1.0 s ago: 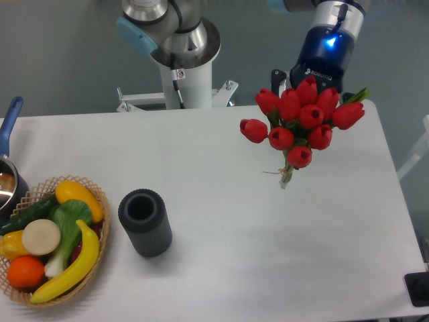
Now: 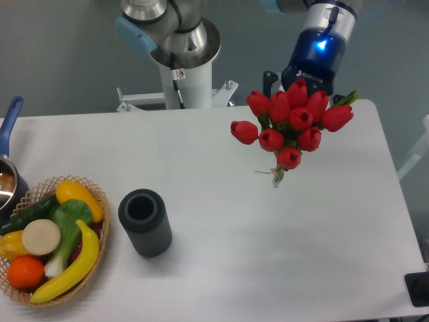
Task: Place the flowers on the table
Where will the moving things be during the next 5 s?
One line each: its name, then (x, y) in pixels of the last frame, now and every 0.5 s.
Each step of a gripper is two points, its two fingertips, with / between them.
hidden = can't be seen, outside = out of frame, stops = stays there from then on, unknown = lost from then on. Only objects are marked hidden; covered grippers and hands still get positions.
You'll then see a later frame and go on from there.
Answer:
red tulip bouquet: (292, 125) (285, 130) (269, 160) (259, 190) (258, 198) (253, 199) (242, 211) (240, 224) (236, 231) (234, 236) (234, 236)
gripper: (298, 149)/(271, 139) (294, 148)/(267, 139) (281, 171)/(257, 166) (281, 191)/(258, 186) (281, 198)/(262, 194) (277, 194)/(259, 188) (265, 202)/(248, 195) (260, 216)/(245, 208) (267, 223)/(238, 209) (291, 195)/(252, 181) (306, 141)/(270, 123)

